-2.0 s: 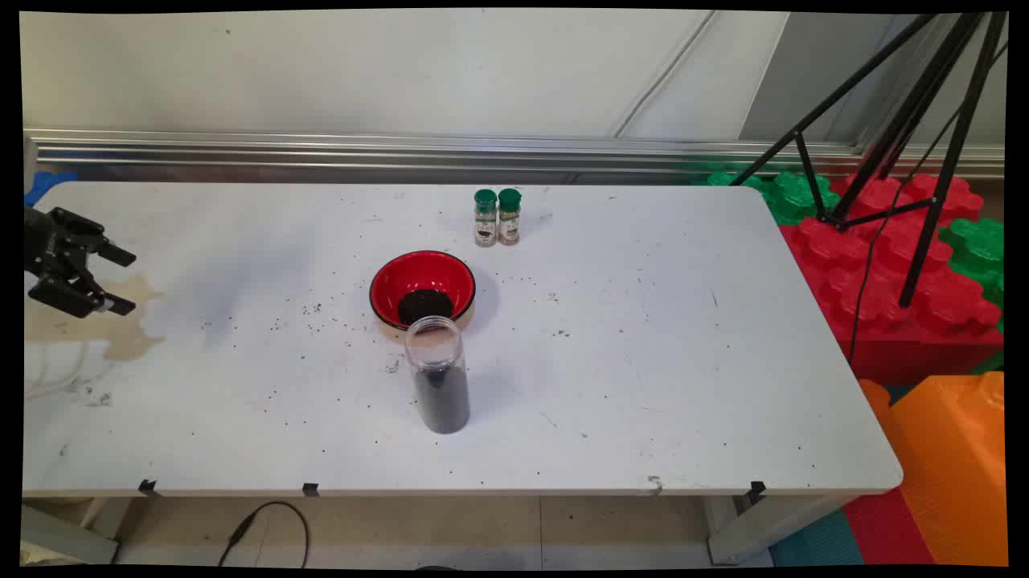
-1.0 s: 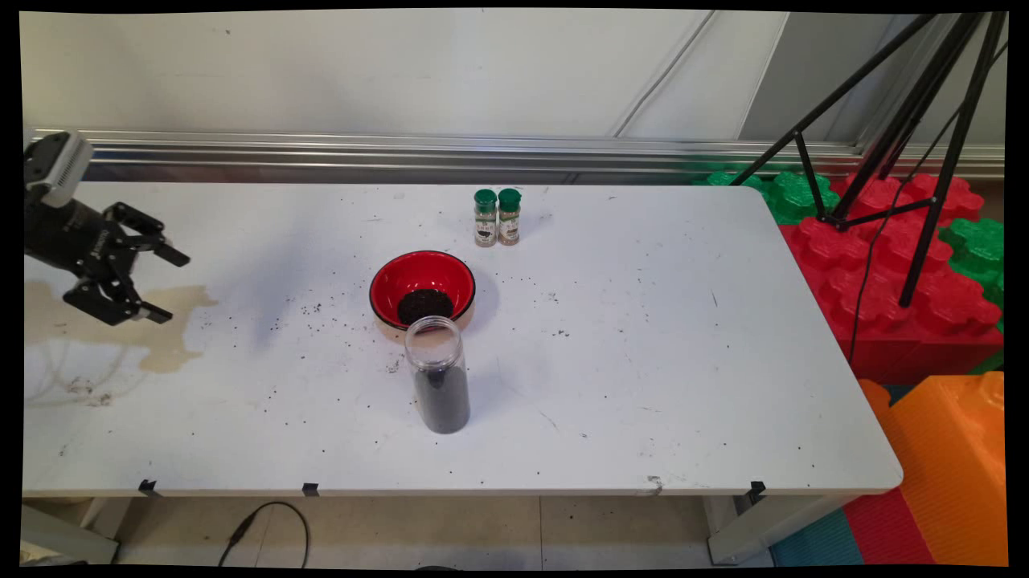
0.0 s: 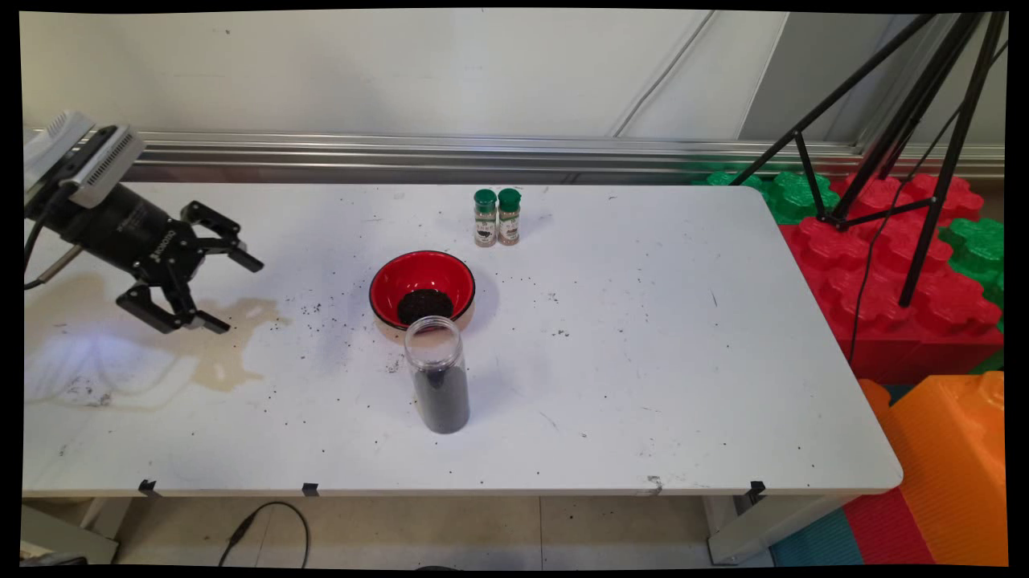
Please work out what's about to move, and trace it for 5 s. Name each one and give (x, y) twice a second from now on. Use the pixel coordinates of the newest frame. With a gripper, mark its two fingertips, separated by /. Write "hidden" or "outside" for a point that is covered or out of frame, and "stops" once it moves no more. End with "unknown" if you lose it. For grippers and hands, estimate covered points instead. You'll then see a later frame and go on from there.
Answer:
clear jar of black seeds: (439, 376) (439, 376) (439, 376) (439, 376) (439, 376) (439, 376) (439, 376) (439, 376) (442, 374) (439, 374) (441, 355)
black two-finger gripper: (262, 267)/(227, 329) (301, 267)/(266, 329) (339, 280)/(304, 343) (380, 305)/(347, 368) (413, 323)/(384, 387) (442, 339)/(417, 404) (450, 342)/(429, 407) (455, 345)/(439, 408) (455, 350)/(453, 397) (453, 349)/(452, 397) (453, 328)/(452, 377)

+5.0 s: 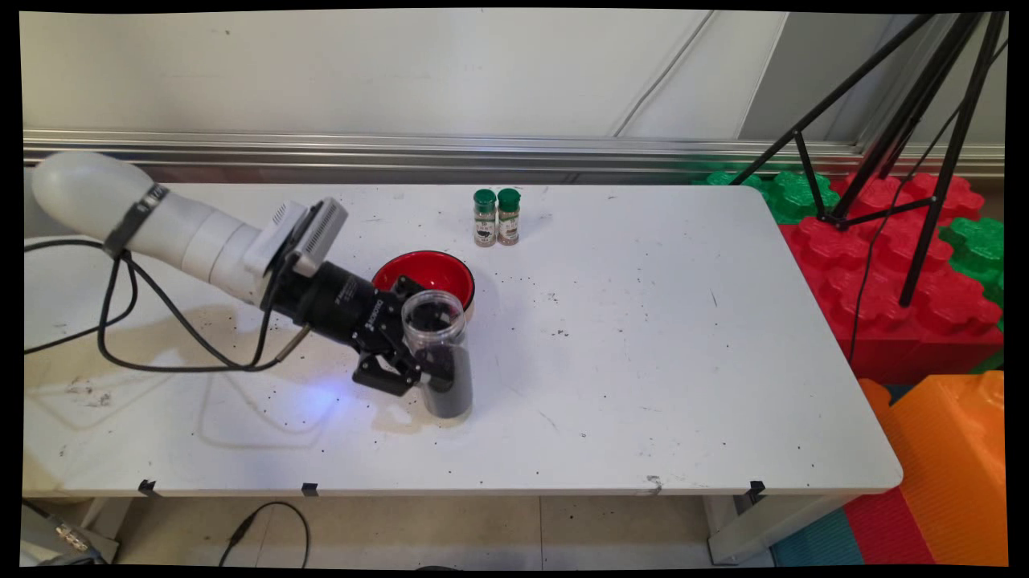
clear jar of black seeds: (441, 355) (442, 324) (445, 275) (440, 231) (425, 201) (410, 181) (403, 171) (400, 172) (397, 175) stops
black two-finger gripper: (453, 328)/(452, 377) (455, 302)/(455, 351) (457, 250)/(458, 297) (451, 204)/(453, 247) (431, 175)/(439, 215) (415, 159)/(419, 198) (413, 153)/(408, 190) (416, 156)/(406, 193) (416, 159)/(406, 196) stops

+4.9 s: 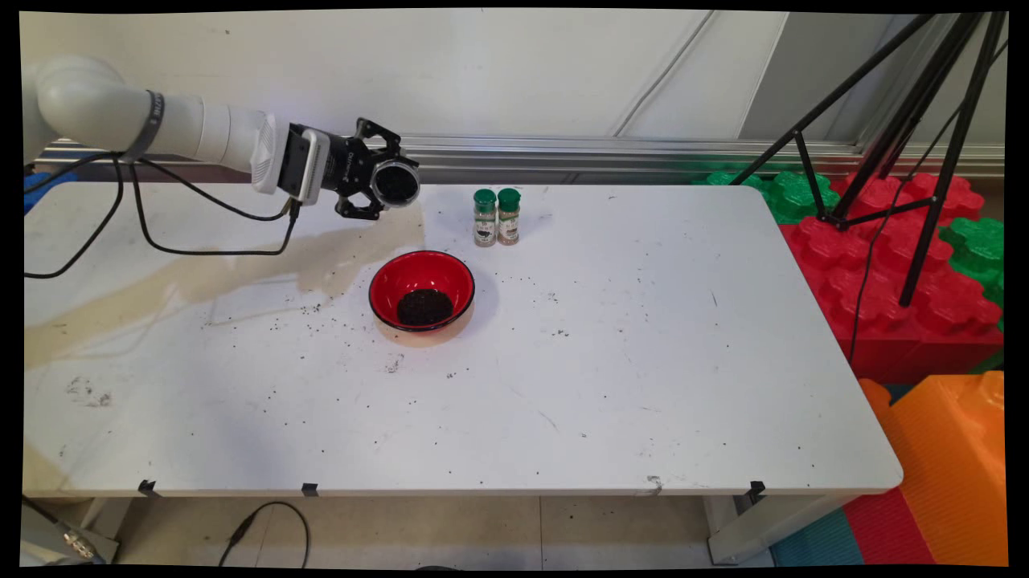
clear jar of black seeds: (397, 181) (398, 181) (403, 181) (408, 181) (413, 180) (417, 180) stops
black two-finger gripper: (416, 165)/(405, 199) (419, 169)/(410, 197) (425, 170)/(416, 192) (431, 172)/(422, 190) (437, 174)/(429, 187) (441, 175)/(433, 185) (442, 178)/(435, 186) (443, 178)/(437, 185) stops

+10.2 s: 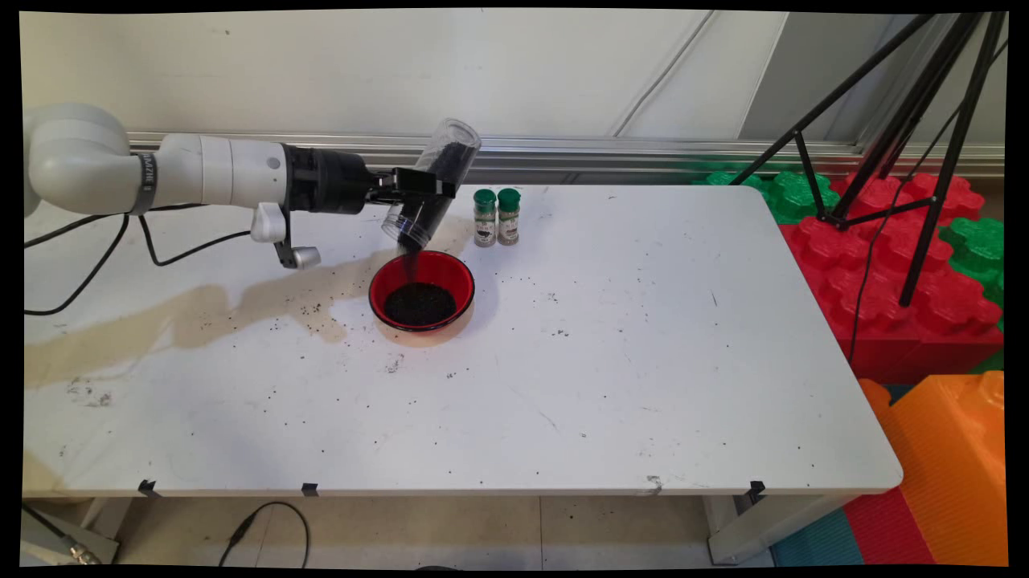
clear jar of black seeds: (432, 183) (430, 183) (425, 182) (421, 181) (414, 174) (406, 170) (399, 171) (395, 172) (396, 181) (402, 189) (410, 194)
black two-finger gripper: (457, 189)/(450, 180) (454, 188)/(447, 182) (449, 183)/(442, 185) (445, 177)/(437, 188) (438, 164)/(431, 188) (429, 152)/(422, 190) (420, 149)/(414, 193) (415, 151)/(412, 196) (412, 160)/(414, 205) (414, 166)/(419, 211) (419, 170)/(428, 216)

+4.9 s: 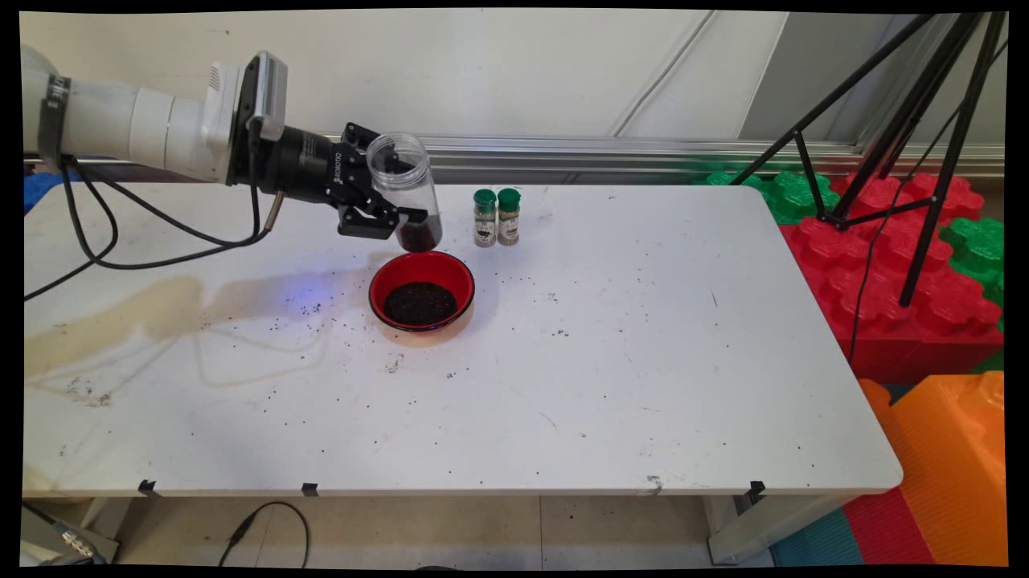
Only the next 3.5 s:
clear jar of black seeds: (408, 193) (418, 200) (426, 222) (430, 255) (437, 289) (444, 316) (444, 337) (441, 355)
black two-finger gripper: (418, 169)/(426, 215) (428, 176)/(438, 223) (437, 198)/(447, 244) (442, 230)/(449, 278) (449, 264)/(455, 314) (457, 292)/(460, 341) (459, 313)/(460, 361) (457, 331)/(455, 380)

